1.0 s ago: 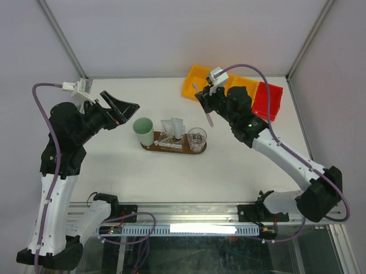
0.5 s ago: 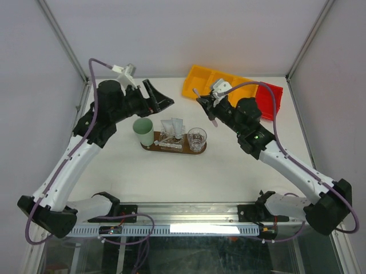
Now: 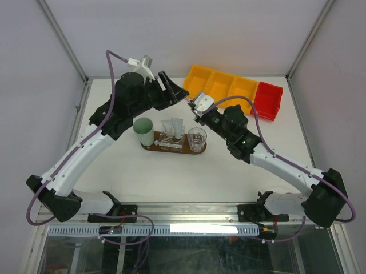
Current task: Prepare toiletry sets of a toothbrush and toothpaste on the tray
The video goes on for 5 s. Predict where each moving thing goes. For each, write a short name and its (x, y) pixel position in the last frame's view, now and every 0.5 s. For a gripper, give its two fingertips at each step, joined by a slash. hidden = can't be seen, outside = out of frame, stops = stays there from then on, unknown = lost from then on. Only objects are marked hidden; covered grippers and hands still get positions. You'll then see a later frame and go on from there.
pink toothbrush: (198, 108) (195, 107) (192, 106) (190, 106) (185, 106) (180, 107) (171, 112) (169, 124) hidden hidden hidden
robot's left gripper: (178, 97)/(188, 93) (177, 99)/(189, 93) (181, 95)/(188, 92) (180, 95)/(187, 91) (181, 93)/(182, 92) (175, 98)/(176, 97) (162, 99)/(163, 99) (168, 115)/(169, 115) (178, 125)/(179, 126) (180, 131)/(180, 131) (180, 133)/(180, 133)
robot's right gripper: (189, 102)/(189, 101) (188, 99)/(189, 98) (186, 100)/(186, 100) (184, 100)/(184, 100) (183, 99)/(184, 99) (179, 116)/(194, 98) (196, 117)/(217, 105) (223, 110)/(247, 105) (229, 108)/(254, 104) stops

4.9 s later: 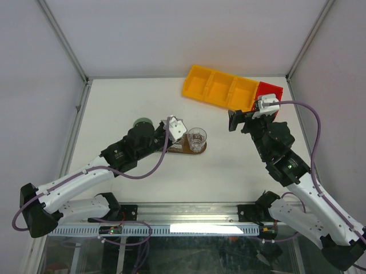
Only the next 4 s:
robot's left gripper: (180, 132)/(181, 133) (182, 133)/(182, 134) (181, 131)/(181, 132) (180, 132)/(181, 133) (181, 132)/(181, 133) (181, 132)/(182, 134) (180, 133)/(183, 137) (180, 130)/(187, 144) (173, 121)/(186, 142)

